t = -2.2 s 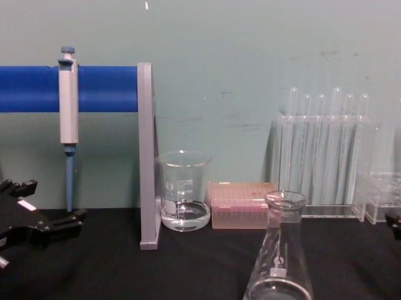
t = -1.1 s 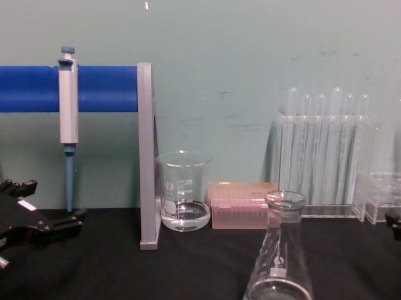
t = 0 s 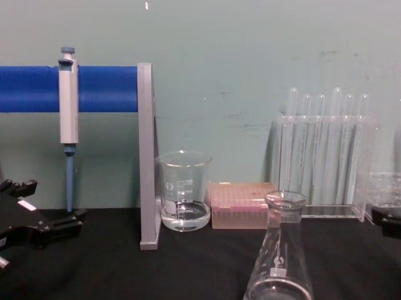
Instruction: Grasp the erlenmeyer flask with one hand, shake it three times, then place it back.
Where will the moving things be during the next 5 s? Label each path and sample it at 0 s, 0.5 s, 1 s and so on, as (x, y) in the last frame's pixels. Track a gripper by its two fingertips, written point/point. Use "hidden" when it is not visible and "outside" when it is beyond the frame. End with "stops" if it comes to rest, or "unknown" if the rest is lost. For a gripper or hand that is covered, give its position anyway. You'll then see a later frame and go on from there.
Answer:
glass Erlenmeyer flask: (279, 270) (279, 270) (279, 270) (279, 270) (279, 270) (279, 270) (279, 270) (279, 269) (279, 267) (284, 221) (293, 169)
robot's right gripper: (377, 212)/outside (341, 227)/(381, 202) (307, 242)/(344, 214) (277, 238)/(315, 211) (258, 230)/(297, 204) (251, 230)/(290, 205) (251, 230)/(289, 205) (259, 224)/(281, 209) (261, 220)/(279, 208) (266, 173)/(286, 163) (277, 118)/(298, 110)

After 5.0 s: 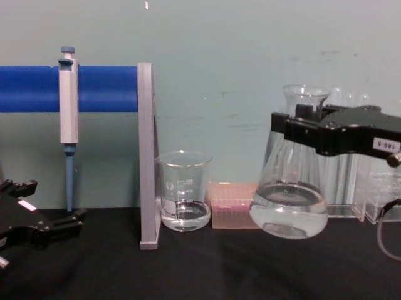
glass Erlenmeyer flask: (293, 169) (301, 169) (301, 176) (276, 188) (265, 194) (263, 195) (262, 196) (313, 180) (339, 177) (332, 181) (291, 193)
robot's right gripper: (277, 118)/(298, 110) (285, 119)/(305, 110) (285, 125)/(305, 117) (261, 136)/(281, 128) (226, 147)/(247, 137) (206, 154)/(227, 144) (245, 142)/(266, 134) (302, 130)/(326, 123) (328, 128)/(353, 123) (320, 132)/(344, 127) (267, 138)/(290, 131)

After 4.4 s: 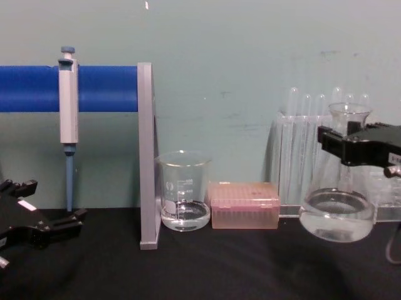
glass Erlenmeyer flask: (340, 179) (299, 191) (258, 203) (235, 211) (252, 207) (289, 198) (311, 194) (315, 195) (320, 195) (299, 196) (279, 201)
robot's right gripper: (325, 131)/(350, 126) (278, 137)/(302, 130) (230, 147)/(253, 138) (206, 157)/(228, 146) (227, 153)/(248, 143) (272, 145)/(294, 137) (300, 145)/(323, 138) (315, 146)/(338, 139) (308, 147)/(331, 140) (283, 146)/(305, 138) (250, 144)/(271, 135)

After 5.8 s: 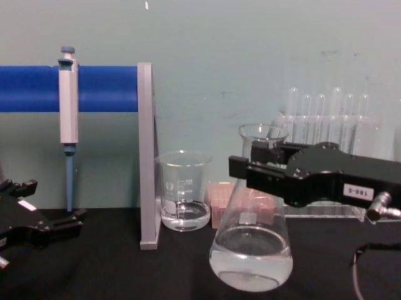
glass Erlenmeyer flask: (254, 214) (254, 238) (254, 258) (253, 265) (252, 271) (253, 275) stops
robot's right gripper: (234, 160)/(252, 148) (233, 184)/(250, 171) (233, 206)/(250, 192) (232, 217)/(249, 204) (230, 223)/(247, 210) (229, 227)/(247, 213) (229, 227)/(247, 212) (220, 234)/(256, 205) (221, 238)/(258, 207) (259, 234)/(294, 203) (307, 214)/(340, 184)

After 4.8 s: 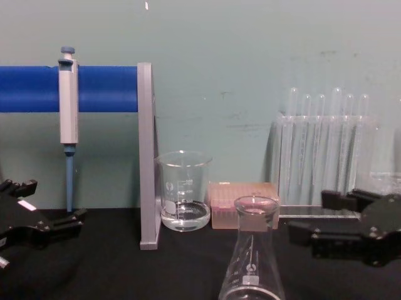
robot's right gripper: (290, 229)/(323, 197) (326, 185)/(366, 163) (322, 183)/(370, 169) (314, 212)/(361, 199) (311, 219)/(358, 205) stops

